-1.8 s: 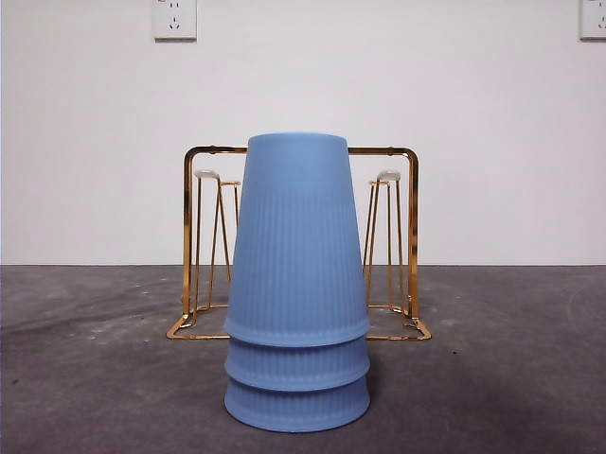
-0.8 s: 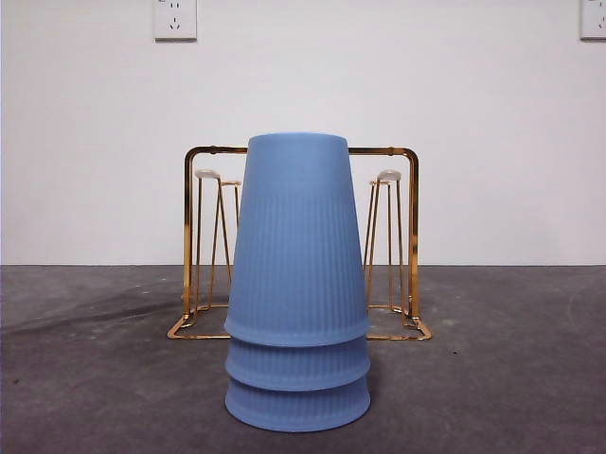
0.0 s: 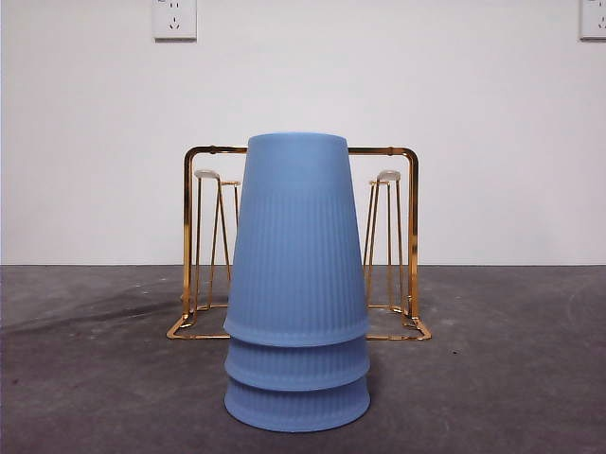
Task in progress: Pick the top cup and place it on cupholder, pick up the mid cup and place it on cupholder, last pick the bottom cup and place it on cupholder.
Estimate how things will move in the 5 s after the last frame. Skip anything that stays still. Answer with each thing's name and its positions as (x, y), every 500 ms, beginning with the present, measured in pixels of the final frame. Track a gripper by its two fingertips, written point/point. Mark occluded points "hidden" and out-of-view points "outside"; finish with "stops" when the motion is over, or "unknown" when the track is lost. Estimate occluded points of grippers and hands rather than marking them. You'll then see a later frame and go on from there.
blue ribbed plastic cup: (297, 242) (297, 242) (297, 242) (297, 242) (298, 242) (299, 242) (299, 242) (302, 238) (308, 213) (308, 65) (379, 68)
right gripper: outside outside outside (293, 26)/(378, 81) (245, 130)/(345, 160) (248, 158)/(340, 170) (238, 115)/(327, 146) (240, 151)/(348, 170) (265, 143)/(352, 147) (277, 0)/(356, 14) (348, 21)/(417, 21)

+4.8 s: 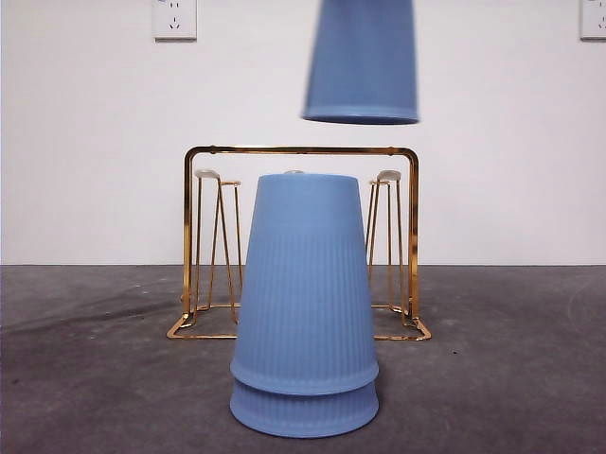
blue ribbed plastic cup: (364, 50) (397, 90) (393, 154) (398, 220) (393, 232) stops
blue ribbed plastic cup: (305, 287) (305, 287) (305, 287) (305, 287) (305, 287) (305, 287) (305, 287) (305, 287) (305, 287) (309, 265) (306, 196)
blue ribbed plastic cup: (305, 328) (305, 328) (305, 328) (305, 328) (305, 328) (305, 328) (305, 328) (305, 328) (305, 328) (309, 306) (316, 283)
left gripper: outside outside outside outside outside outside (148, 9)/(223, 0) (247, 101)/(345, 13) (263, 210)/(366, 193) (273, 188)/(359, 192) (266, 125)/(353, 126)
right gripper: (333, 0)/(403, 0) (364, 48)/(433, 47) (359, 113)/(422, 112) (364, 178)/(426, 174) (381, 125)/(451, 135) outside outside outside outside outside outside

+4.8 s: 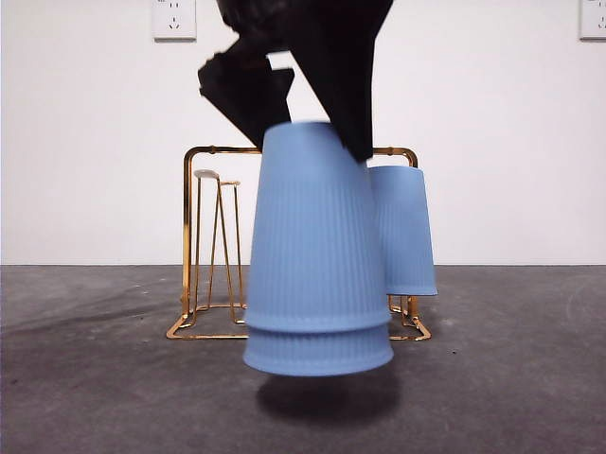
blue ribbed plastic cup: (316, 231) (289, 135) (250, 46) (212, 52) (191, 119) (192, 172) (195, 204) (206, 225) (204, 230) stops
blue ribbed plastic cup: (317, 271) (315, 304) (313, 329) stops
left gripper: (276, 157)/(365, 159) (249, 70)/(334, 70) (212, 0)/(288, 0) (171, 1)/(244, 1) (154, 69)/(222, 74) (161, 124)/(226, 129) (169, 158)/(233, 164) (149, 104)/(218, 89) outside outside outside

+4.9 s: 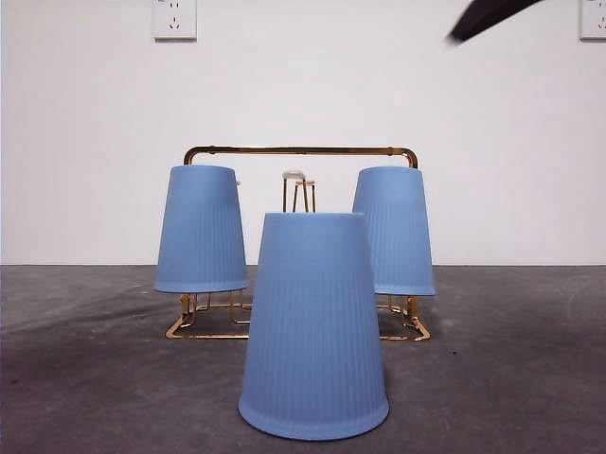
blue ribbed plastic cup: (313, 329) (313, 329) (315, 327) (298, 191) (286, 92) (294, 178) (291, 233) stops
right gripper: (365, 0)/(452, 40) (256, 124)/(383, 184) (259, 223)/(370, 243) (259, 122)/(347, 134) (257, 35)/(328, 46) (256, 136)/(325, 134) (248, 191)/(321, 185) outside outside outside outside

